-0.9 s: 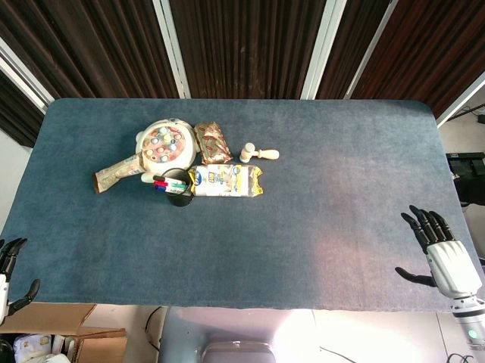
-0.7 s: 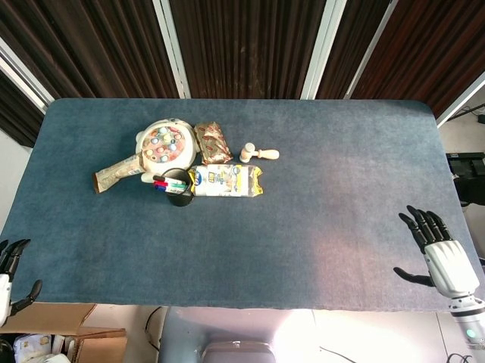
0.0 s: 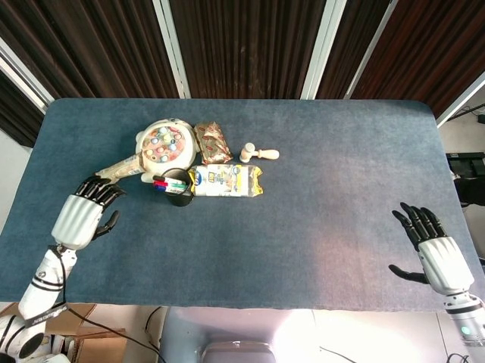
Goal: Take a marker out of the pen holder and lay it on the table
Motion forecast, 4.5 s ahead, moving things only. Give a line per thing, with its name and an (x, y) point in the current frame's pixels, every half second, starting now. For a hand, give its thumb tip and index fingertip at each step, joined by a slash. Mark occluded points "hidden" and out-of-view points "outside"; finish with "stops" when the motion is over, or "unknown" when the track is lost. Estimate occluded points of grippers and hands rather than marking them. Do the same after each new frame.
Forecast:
white marker with blue cap: (171, 190) (171, 190) (171, 190) (171, 189) (171, 186) (170, 191) (212, 209) (224, 201) (218, 214) (217, 216)
left robot hand: (117, 211)/(126, 193) (159, 196)/(170, 182) (160, 191)/(167, 181) (162, 191)/(168, 181) (161, 191)/(166, 180) (153, 197)/(155, 187) (195, 216)/(200, 206) (213, 205)/(218, 196) (210, 215)/(223, 183) (121, 218)/(124, 176)
right robot hand: (389, 266)/(393, 211) (394, 266)/(400, 211) (395, 267)/(401, 212) (396, 267)/(401, 211) (397, 267)/(402, 212) (395, 267)/(401, 212) (392, 265)/(397, 210) (396, 266)/(402, 211) (398, 268)/(405, 212) (401, 268)/(408, 212)

